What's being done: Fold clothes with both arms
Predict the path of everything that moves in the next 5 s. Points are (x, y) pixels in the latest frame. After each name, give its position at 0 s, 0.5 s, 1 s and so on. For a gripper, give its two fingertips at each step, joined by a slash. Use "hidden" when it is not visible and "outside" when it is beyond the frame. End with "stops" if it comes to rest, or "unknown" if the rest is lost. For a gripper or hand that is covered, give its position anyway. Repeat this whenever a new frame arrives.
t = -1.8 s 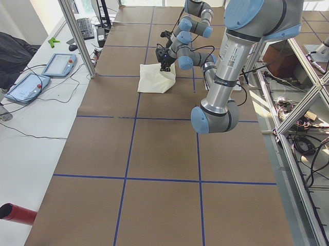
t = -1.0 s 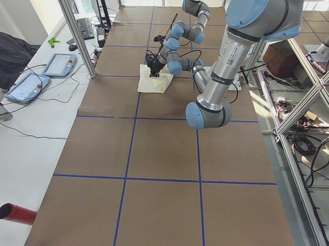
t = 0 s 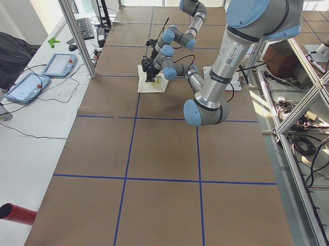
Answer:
robot's left gripper: (146, 82)/(146, 81) (145, 81)/(146, 73) (144, 82)/(145, 71) (144, 82)/(145, 72) (145, 82)/(146, 72) (154, 84)/(155, 73) (159, 84)/(161, 73) (159, 85)/(161, 75) (160, 85)/(161, 77) (163, 87)/(164, 80) (167, 85)/(168, 81)
robot's right gripper: (147, 67)/(148, 66) (144, 67)/(150, 63) (153, 71)/(156, 65) (145, 69)/(148, 62) (135, 60)/(139, 53) (133, 58)/(137, 51) stops

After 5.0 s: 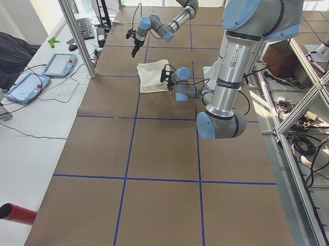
robot's left gripper: (168, 85)/(168, 81) (169, 85)/(169, 84) (170, 85)/(170, 85) (171, 87)/(171, 86) (170, 88)/(170, 87) (164, 92)/(166, 85) (165, 84)/(165, 75) (168, 85)/(168, 77) (169, 90)/(169, 82) (169, 91)/(169, 83) (165, 89)/(165, 76)

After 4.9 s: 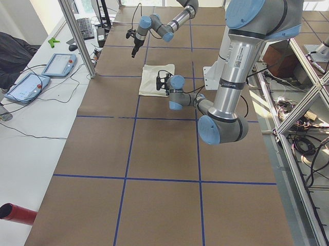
robot's left gripper: (166, 90)/(166, 78) (163, 81)/(164, 69) (155, 86)/(160, 76) (138, 125)/(148, 114) (140, 173)/(150, 156) (153, 190)/(159, 171) (155, 192)/(162, 173) (155, 187)/(161, 168) stops
robot's right gripper: (133, 57)/(137, 51) (136, 46)/(138, 40) (142, 21)/(141, 15) (153, 5)/(151, 0) (167, 4)/outside (169, 2)/outside stops

